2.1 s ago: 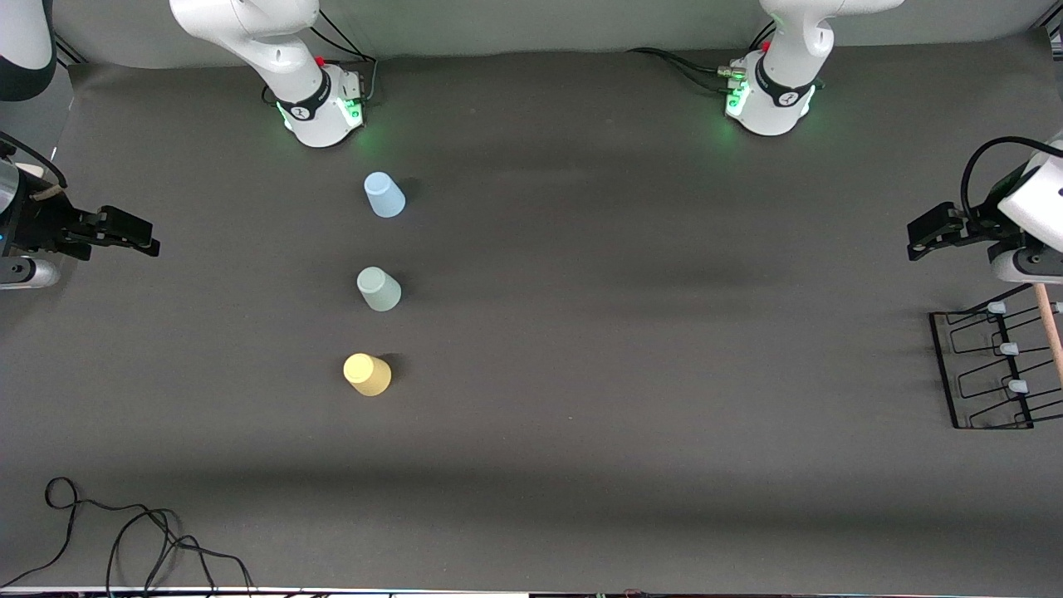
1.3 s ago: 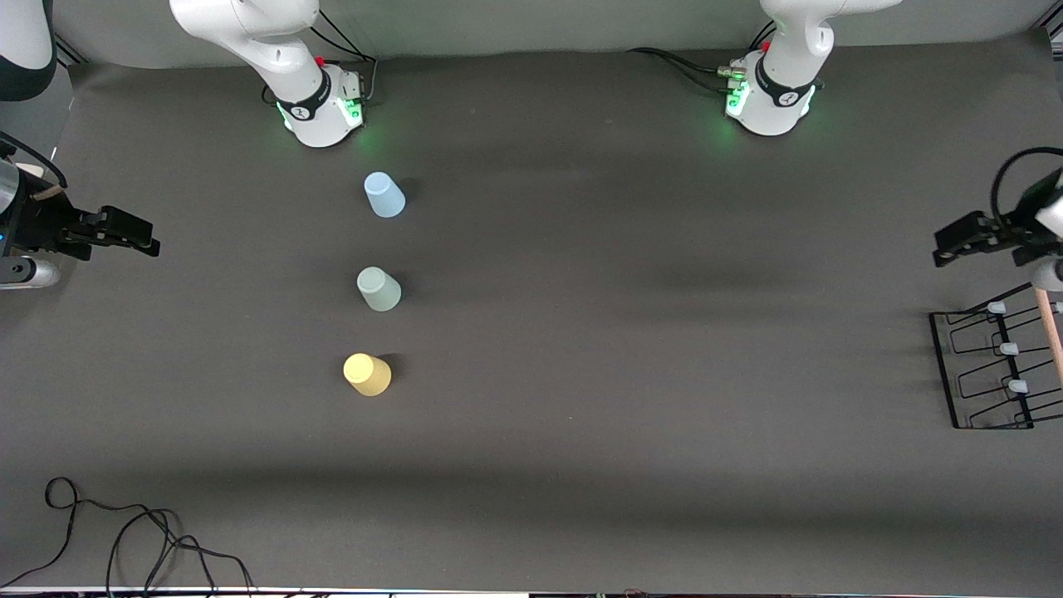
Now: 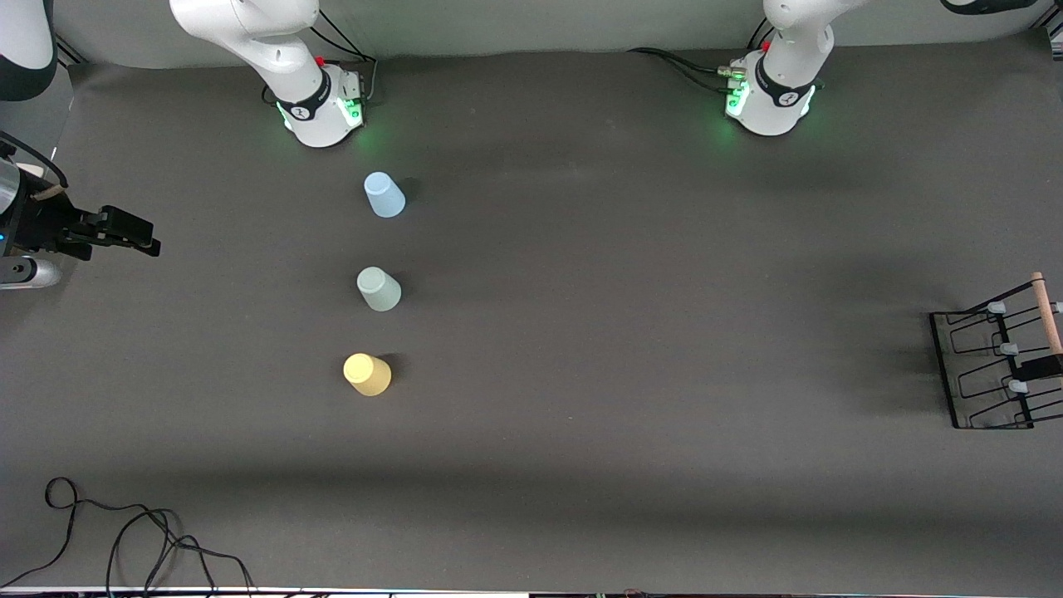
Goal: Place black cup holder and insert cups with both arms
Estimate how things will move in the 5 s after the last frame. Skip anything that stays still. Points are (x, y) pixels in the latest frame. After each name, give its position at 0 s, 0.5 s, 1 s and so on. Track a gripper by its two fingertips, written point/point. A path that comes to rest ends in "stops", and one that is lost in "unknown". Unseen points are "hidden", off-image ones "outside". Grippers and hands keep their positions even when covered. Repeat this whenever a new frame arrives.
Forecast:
black wire cup holder with wooden handle: (1007, 360) (1004, 360) (998, 360) (973, 358) (860, 351) (744, 325) (628, 299) (557, 282) (545, 277) stops
robot's left gripper: (1024, 374)/outside (1030, 361)/outside (1042, 360)/(1052, 360) (1011, 360)/(1022, 361) (888, 351)/(899, 352) (724, 289)/(734, 290) (599, 263)/(608, 263) (546, 254)/(554, 253) (533, 254)/(541, 253) (527, 259)/(540, 258) (508, 264)/(557, 260)
robot's right gripper: (95, 256)/(157, 253) (95, 256)/(157, 253) (95, 256)/(157, 253) (95, 256)/(157, 253) (95, 256)/(157, 253) (94, 256)/(156, 252) (94, 255)/(155, 251) (94, 253)/(156, 250) (139, 242)/(199, 244) (221, 243)/(275, 248) (272, 246)/(320, 253)

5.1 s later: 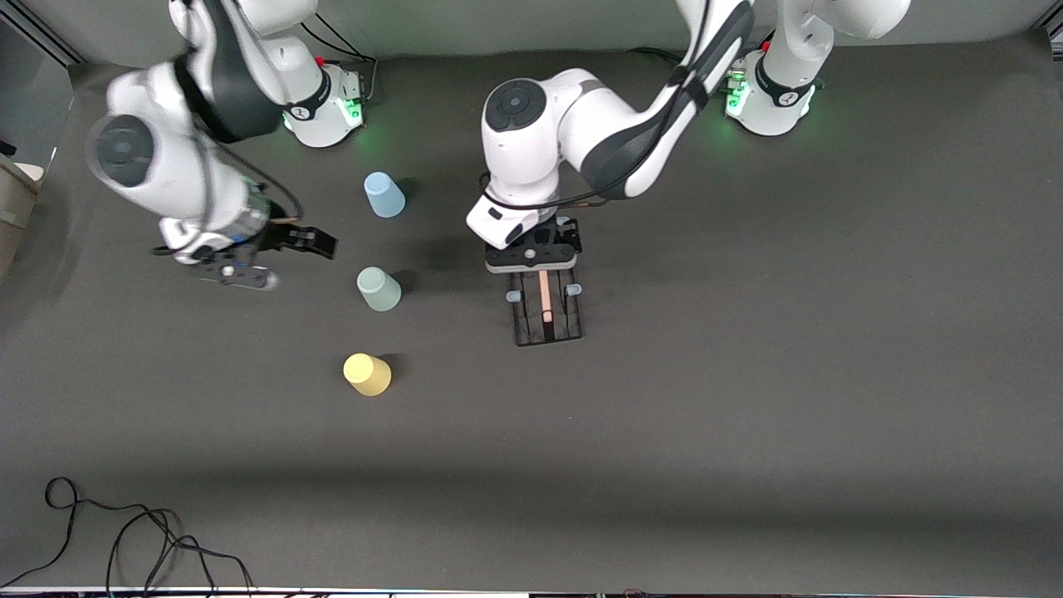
pale green cup: (379, 289) (379, 289) (379, 289) (379, 289) (377, 289) (412, 267) (462, 236) (490, 229) (509, 231) (518, 241) (518, 241)
robot's left gripper: (509, 265)/(560, 262) (613, 284)/(674, 279) (808, 272)/(883, 274) (935, 258)/(1013, 260) (931, 255)/(1008, 253) (930, 253)/(1005, 249) (926, 258)/(1000, 255) stops
robot's right gripper: (282, 247)/(329, 254) (326, 263)/(368, 270) (356, 274)/(396, 281) (362, 281)/(401, 289) (367, 286)/(394, 291) (377, 253)/(408, 264) (447, 218)/(478, 230) (484, 209)/(513, 222) (498, 216)/(527, 228) (497, 223)/(538, 240) (448, 240)/(493, 259)

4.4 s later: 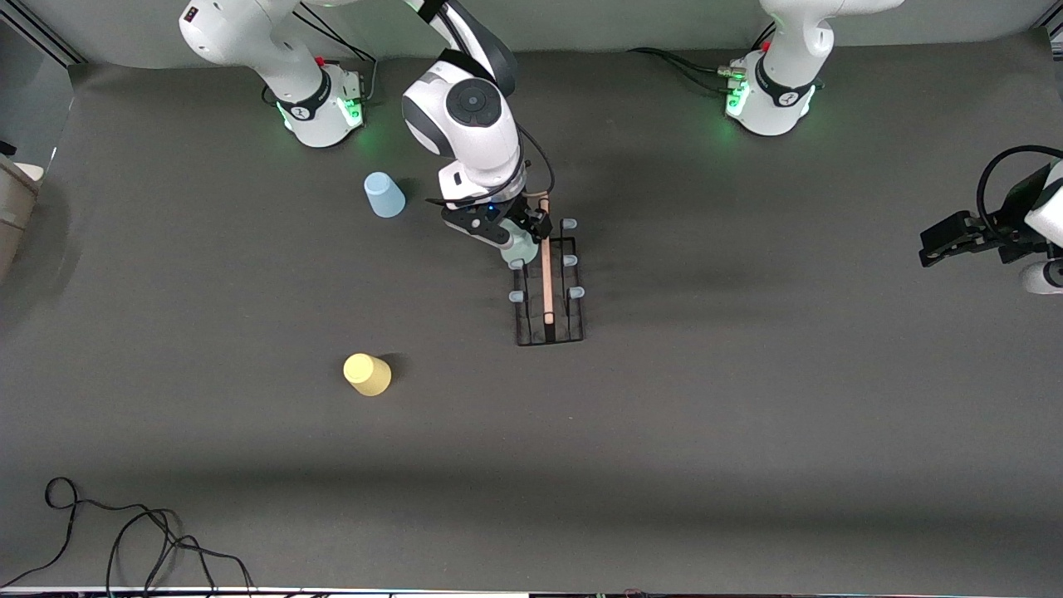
yellow cup: (367, 374) (367, 374) (367, 374) (367, 374) (367, 374) (368, 371) (375, 351) (441, 302) (500, 280) (509, 296) (516, 310)
robot's right gripper: (497, 222)/(536, 239) (458, 234)/(503, 253) (359, 293)/(406, 306) (322, 344)/(367, 355) (339, 365)/(382, 374) (348, 374)/(383, 382) (353, 353)/(384, 358) (416, 301)/(448, 310) (479, 271)/(511, 283) (489, 293)/(520, 304) (498, 303)/(528, 315)

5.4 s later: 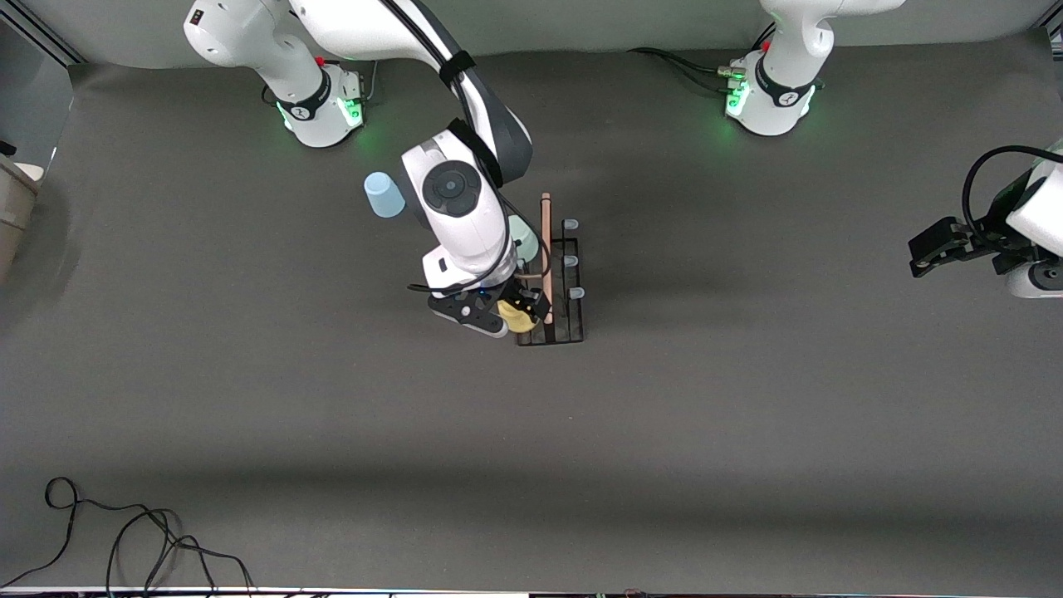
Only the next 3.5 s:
robot's left gripper: (917, 270)/(994, 268) (897, 261)/(977, 266) (901, 261)/(980, 262) (919, 260)/(992, 256) stops
robot's right gripper: (491, 301)/(534, 317) (389, 279)/(441, 293) (206, 241)/(264, 249) (164, 241)/(223, 250) (156, 241)/(215, 252) (148, 248)/(204, 260) (140, 246)/(194, 256) (128, 251)/(186, 254)

